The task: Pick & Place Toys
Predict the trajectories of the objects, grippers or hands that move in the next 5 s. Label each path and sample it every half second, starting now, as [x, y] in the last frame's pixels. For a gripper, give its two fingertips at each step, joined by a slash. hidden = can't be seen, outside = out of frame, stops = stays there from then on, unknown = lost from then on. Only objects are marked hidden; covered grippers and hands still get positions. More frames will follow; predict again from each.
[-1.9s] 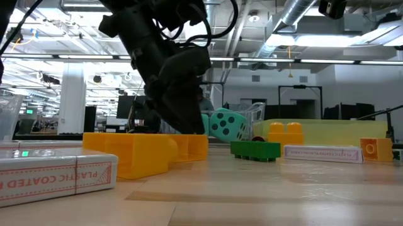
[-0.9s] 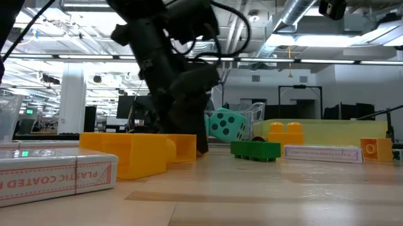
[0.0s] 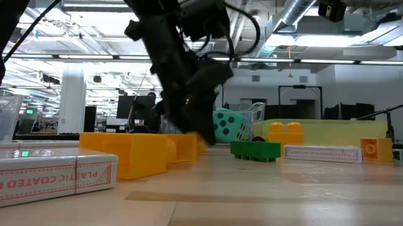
small yellow toy block: [197, 143] [249, 43] hidden hidden hidden hidden hidden hidden hidden hidden hidden
robot's left gripper: [202, 147]/[210, 145] [253, 52]/[262, 40] [271, 7]/outside outside outside outside outside outside stops

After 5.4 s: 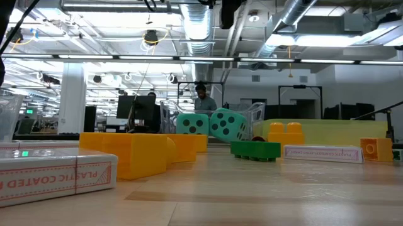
small yellow toy block: hidden hidden [334, 59] [347, 79] [328, 95] [322, 118] [325, 120] hidden hidden hidden hidden
robot's left gripper: outside outside outside [208, 1]/outside [198, 2]/outside [181, 14]/[181, 14] stops
robot's right gripper: outside [288, 14]/[290, 21] [324, 66]/[332, 71] [333, 83]/[343, 85] [316, 101]/[325, 102] [311, 125]/[321, 125] [315, 126]/[324, 126] [317, 132]/[328, 133] [312, 131]/[323, 132] [311, 131]/[324, 132] [305, 119]/[320, 122]

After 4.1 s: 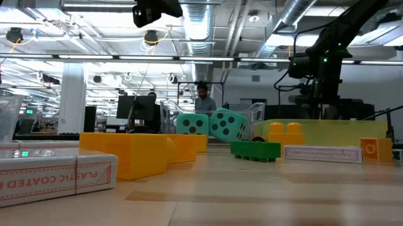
robot's left gripper: [180, 15]/[180, 15] [181, 14]/[181, 14] [181, 14]/[181, 14] [183, 17]/[183, 17] [178, 22]/[179, 14] [160, 31]/outside [113, 37]/outside [67, 102]/[70, 83] [55, 134]/[40, 133] [60, 140]/[59, 147] [56, 140]/[57, 147]
robot's right gripper: [312, 131]/[323, 132] [310, 131]/[324, 131] [302, 111]/[317, 114] [291, 61]/[301, 72] [291, 42]/[299, 56] [291, 40]/[299, 54] [294, 33]/[300, 49] stops

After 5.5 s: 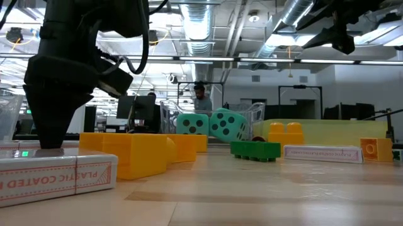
red and white playing card box: [40, 149] [41, 149] [55, 138] [103, 90] [150, 42] [188, 3] hidden hidden hidden [250, 1] [241, 3]
robot's left gripper: [49, 151]/[49, 160] [50, 155]/[50, 162] [57, 155]/[60, 156] [105, 114]/[117, 92] [176, 46]/[188, 1] [204, 4]/outside outside outside outside outside [209, 11]/outside
robot's right gripper: [296, 31]/[301, 48] [297, 33]/[303, 49] [298, 34]/[303, 49] [301, 26]/[301, 42] outside/[283, 12] outside outside outside outside outside outside/[231, 7]

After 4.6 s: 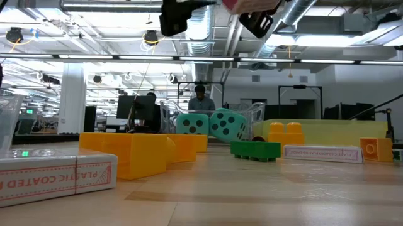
red and white playing card box: [250, 1] [239, 3] [227, 4] [217, 5] [208, 6] hidden hidden hidden hidden hidden hidden
robot's left gripper: outside [209, 12]/outside [212, 14]/outside [214, 11]/outside [211, 2]/outside outside outside outside outside outside outside
robot's right gripper: outside outside/[230, 7] outside/[225, 0] outside outside/[220, 1] outside/[221, 5] outside/[222, 2] outside outside outside outside

